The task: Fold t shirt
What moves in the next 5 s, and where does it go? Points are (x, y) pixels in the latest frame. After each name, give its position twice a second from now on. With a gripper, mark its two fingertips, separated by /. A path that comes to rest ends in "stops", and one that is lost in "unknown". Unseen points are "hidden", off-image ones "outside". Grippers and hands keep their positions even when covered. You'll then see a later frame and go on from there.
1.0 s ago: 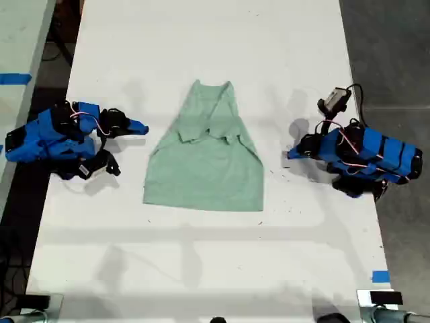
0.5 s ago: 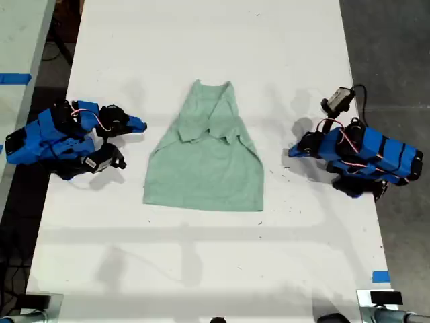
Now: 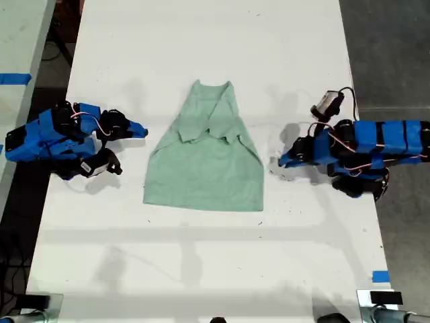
robot's right gripper: (286, 162)/(288, 163) (266, 174)/(278, 178) (265, 172)/(267, 172) (229, 156)/(231, 156) (206, 164)/(219, 164) (200, 159)/(215, 160) (215, 157)/(227, 156) (281, 155)/(283, 155) (288, 162)/(290, 162) stops

